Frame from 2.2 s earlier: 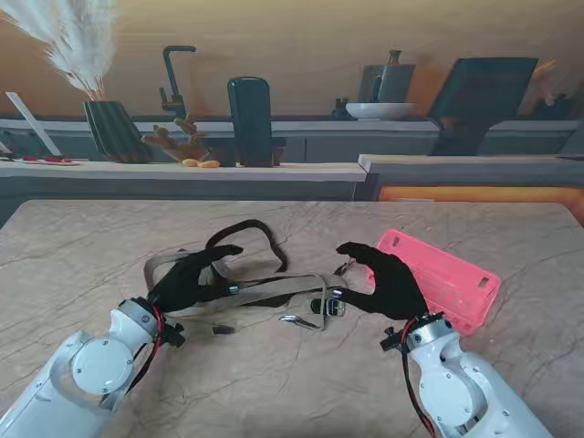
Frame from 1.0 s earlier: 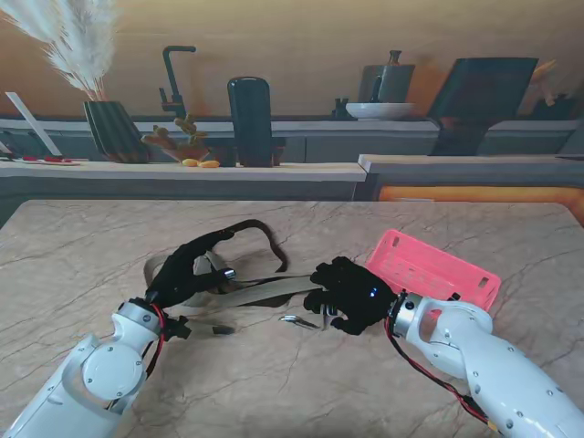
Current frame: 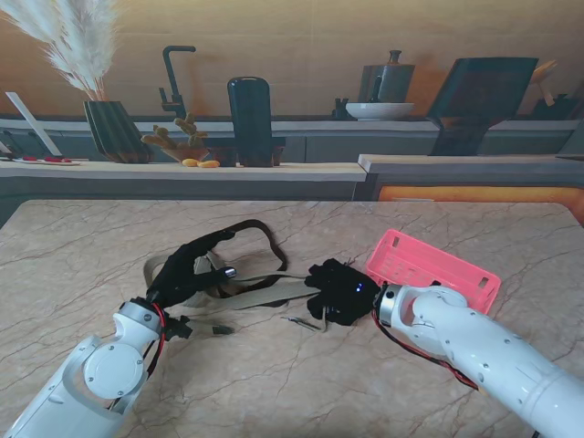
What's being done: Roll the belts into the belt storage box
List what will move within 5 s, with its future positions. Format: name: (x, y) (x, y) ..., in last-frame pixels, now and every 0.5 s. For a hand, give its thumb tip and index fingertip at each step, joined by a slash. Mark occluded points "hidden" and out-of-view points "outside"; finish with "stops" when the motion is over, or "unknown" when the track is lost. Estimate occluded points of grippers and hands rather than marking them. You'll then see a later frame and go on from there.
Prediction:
khaki woven belt: (235, 287) (231, 285) (227, 278) (226, 272) (223, 270) (222, 268) (222, 268) (224, 269) (226, 270) (227, 272) (229, 275)
left hand: (235, 272)/(235, 234) (236, 272)/(236, 234) (250, 274)/(250, 236) (269, 272)/(265, 237) (286, 265)/(271, 234) (295, 259)/(275, 233) (294, 257)/(278, 235) (294, 256)/(282, 240) (290, 254)/(283, 246) (290, 254)/(287, 252) (290, 254)/(291, 258)
right hand: (325, 312)/(311, 308) (315, 307)/(307, 299) (298, 277)/(298, 263) (288, 252)/(292, 236) (280, 245)/(286, 231) (275, 241)/(282, 228) (279, 242)/(286, 228) (292, 247)/(294, 227) (313, 255)/(302, 223) (307, 255)/(294, 229) (299, 255)/(286, 236)

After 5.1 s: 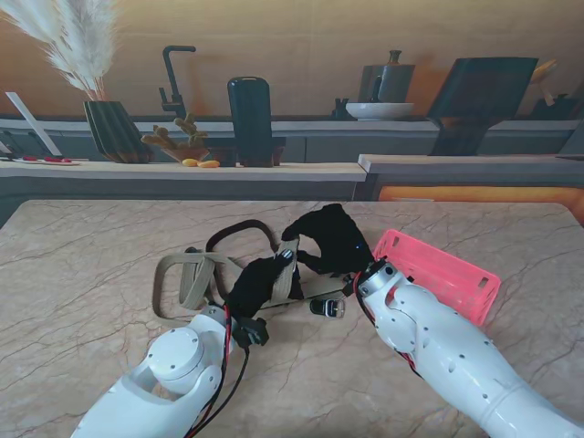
left hand: (290, 254)/(292, 259) (291, 254)/(293, 260) (288, 250)/(289, 252) (287, 252)/(282, 234) (299, 255)/(285, 219) (303, 253)/(288, 217) (303, 251)/(291, 224) (291, 248)/(280, 232) (296, 251)/(288, 238) (300, 256)/(293, 241) (301, 260)/(295, 243)
right hand: (297, 255)/(284, 237) (298, 255)/(283, 236) (298, 250)/(291, 234) (297, 240)/(299, 225) (297, 248)/(293, 226) (292, 253)/(284, 230) (288, 257)/(279, 233) (281, 271)/(273, 235) (283, 282)/(286, 242) (288, 286)/(293, 244) (293, 287)/(296, 245)

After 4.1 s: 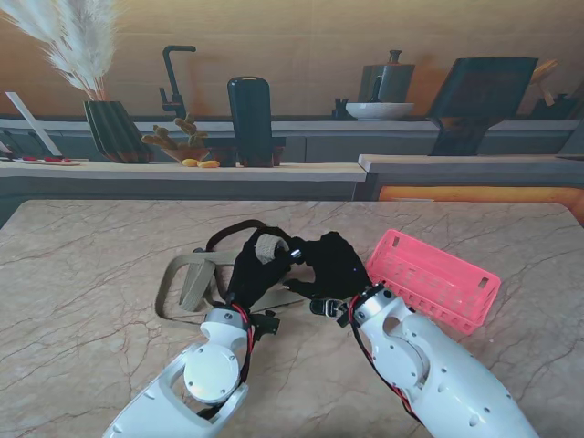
khaki woven belt: (225, 271) (227, 272) (228, 273) (230, 274) (232, 275) (232, 276) (242, 268) (246, 266) (243, 270) (239, 274) (235, 278)
left hand: (299, 253)/(291, 240) (300, 257)/(294, 241) (301, 261)/(296, 243) (301, 265)/(298, 238) (300, 270)/(300, 222) (299, 272)/(300, 220) (301, 271)/(298, 219) (301, 270)/(295, 217) (301, 267)/(295, 216) (301, 264)/(296, 215) (301, 260)/(297, 214)
right hand: (285, 285)/(290, 244) (290, 286)/(294, 244) (295, 288)/(297, 245) (294, 285)/(297, 245) (284, 276)/(290, 242) (282, 266)/(287, 241) (300, 242)/(314, 222) (308, 237)/(326, 224) (302, 243)/(313, 242) (294, 251)/(295, 262) (286, 258)/(278, 282)

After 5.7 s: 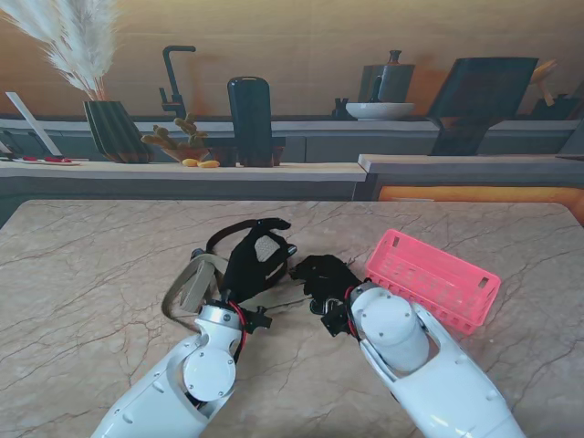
khaki woven belt: (230, 276) (232, 277) (234, 278) (235, 279) (235, 280) (238, 278) (245, 274) (246, 273) (245, 274) (248, 272) (253, 270)
left hand: (295, 249)/(290, 225) (295, 256)/(293, 227) (296, 262)/(296, 229) (297, 269)/(298, 231) (294, 272)/(292, 233) (298, 274)/(296, 229) (302, 271)/(298, 231) (305, 273)/(295, 243) (304, 275)/(293, 245) (302, 271)/(293, 237) (300, 267)/(293, 226)
right hand: (291, 271)/(296, 273) (286, 267)/(293, 264) (281, 264)/(290, 255) (276, 260)/(287, 245) (272, 265)/(283, 248) (283, 263)/(294, 248) (301, 249)/(313, 236) (303, 248)/(315, 235) (295, 255)/(313, 236) (302, 246)/(322, 231) (318, 233)/(336, 227)

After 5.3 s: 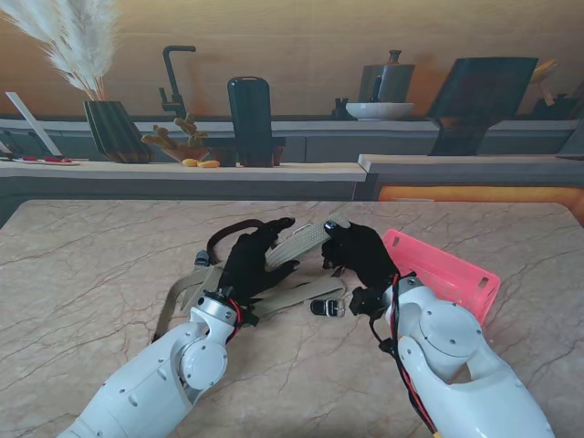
khaki woven belt: (256, 269) (246, 275) (238, 278) (236, 278) (233, 277) (236, 278) (239, 280) (239, 280) (248, 271) (266, 258) (253, 258)
left hand: (298, 264)/(294, 220) (300, 267)/(294, 216) (300, 267)/(295, 217) (299, 263)/(294, 227) (299, 260)/(294, 236) (299, 262)/(295, 240) (298, 271)/(296, 240) (298, 274)/(296, 241) (302, 269)/(300, 235) (301, 268)/(300, 234) (306, 274)/(303, 229)
right hand: (327, 225)/(345, 224) (305, 236)/(314, 248) (292, 248)/(295, 264) (295, 262)/(299, 265) (299, 276)/(302, 266) (299, 277)/(304, 252) (282, 272)/(292, 248) (276, 268)/(287, 246) (302, 250)/(319, 229) (333, 235)/(353, 225) (315, 234)/(318, 249)

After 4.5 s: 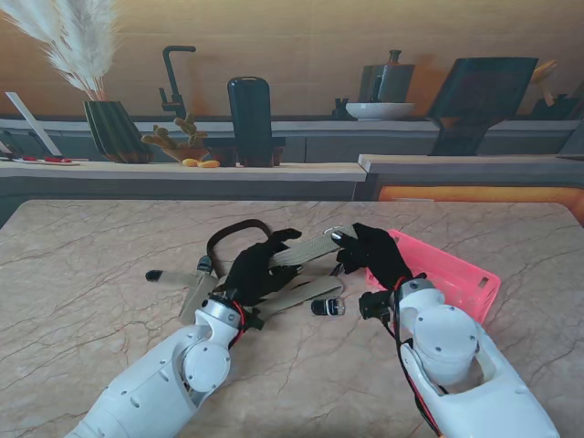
khaki woven belt: (266, 258) (253, 258) (240, 265) (241, 265) (243, 265) (244, 265) (246, 265) (247, 265) (248, 264) stops
right hand: (333, 235)/(353, 225) (315, 234)/(318, 249) (290, 248)/(289, 268) (285, 256)/(282, 275) (292, 261)/(292, 269) (299, 267)/(303, 262) (300, 270)/(307, 257) (281, 267)/(293, 253) (276, 263)/(289, 250) (287, 259)/(299, 246) (293, 257)/(304, 245)

